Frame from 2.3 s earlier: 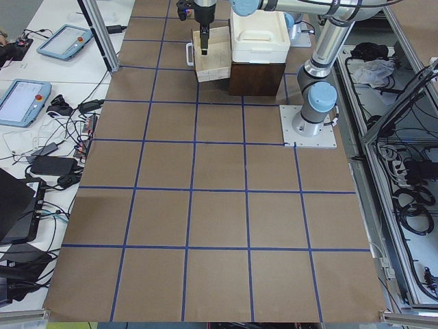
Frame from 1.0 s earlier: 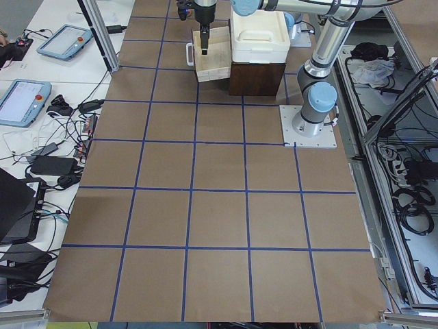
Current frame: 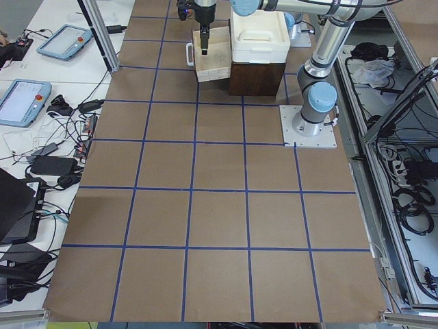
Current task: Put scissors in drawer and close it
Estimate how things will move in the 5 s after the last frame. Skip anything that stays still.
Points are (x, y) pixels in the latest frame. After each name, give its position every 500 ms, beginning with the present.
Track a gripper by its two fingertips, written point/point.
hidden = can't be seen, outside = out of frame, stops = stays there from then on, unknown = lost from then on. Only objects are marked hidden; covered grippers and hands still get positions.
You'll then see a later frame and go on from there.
orange-handled scissors: hidden hidden hidden hidden hidden hidden hidden (206, 42) (208, 49) (211, 58) (211, 58)
left gripper: (205, 55)/(205, 51) (205, 55)/(205, 51) (205, 55)/(205, 51) (205, 55)/(205, 51) (205, 55)/(205, 51) (205, 55)/(205, 51) (205, 55)/(205, 51) (205, 55)/(205, 51) (205, 55)/(205, 51) (205, 55)/(205, 51) (196, 53)/(196, 50)
right gripper: outside outside outside outside outside outside outside (204, 40)/(207, 40) (203, 45)/(211, 45) (202, 50)/(216, 50) (192, 46)/(206, 46)

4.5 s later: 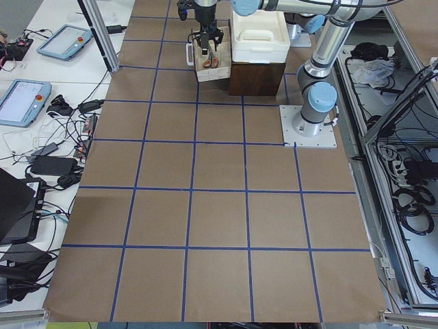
left gripper: (205, 55)/(205, 51) (195, 53)/(195, 50) (186, 51)/(186, 48) (176, 49)/(176, 46) (172, 54)/(172, 50) (169, 58)/(169, 55) (169, 61)/(169, 58) (172, 64)/(172, 60) (176, 66)/(176, 62) (179, 66)/(179, 63) (183, 66)/(183, 63)
right gripper: (202, 51)/(216, 51) (191, 45)/(205, 46) (181, 40)/(193, 40) (170, 34)/(182, 35) outside outside outside outside outside outside outside

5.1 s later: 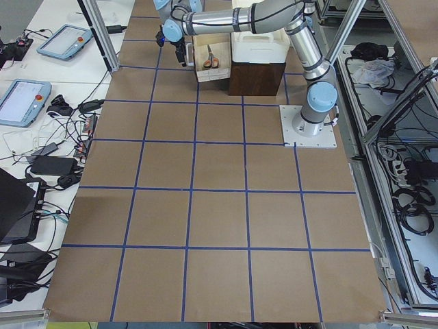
orange-handled scissors: (211, 58) (214, 57) (218, 56) (220, 56) (221, 56) (222, 56) (223, 56) (225, 56) hidden hidden hidden
wooden drawer with white handle: (211, 53) (215, 53) (219, 52) (221, 52) (222, 52) (223, 52) (225, 52) (228, 51) (231, 51) (234, 51) (238, 51)
left gripper: (184, 66)/(184, 63) (188, 64)/(188, 61) (191, 61)/(191, 58) (193, 60)/(193, 57) (193, 61)/(193, 57) (193, 61)/(193, 58) (197, 60)/(197, 57) (200, 60)/(200, 56) (203, 60)/(203, 57) (206, 60)/(206, 57) (210, 60)/(210, 57)

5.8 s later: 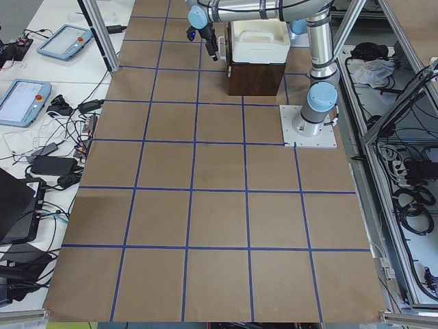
left gripper: (216, 60)/(216, 57) (218, 60)/(218, 57) (219, 60)/(219, 57) (215, 59)/(215, 55) (210, 57)/(210, 54) (206, 55)/(206, 52) (203, 48)/(203, 45) (203, 45)/(203, 41) (207, 47)/(207, 43) (211, 49)/(211, 45) (213, 49)/(213, 46)

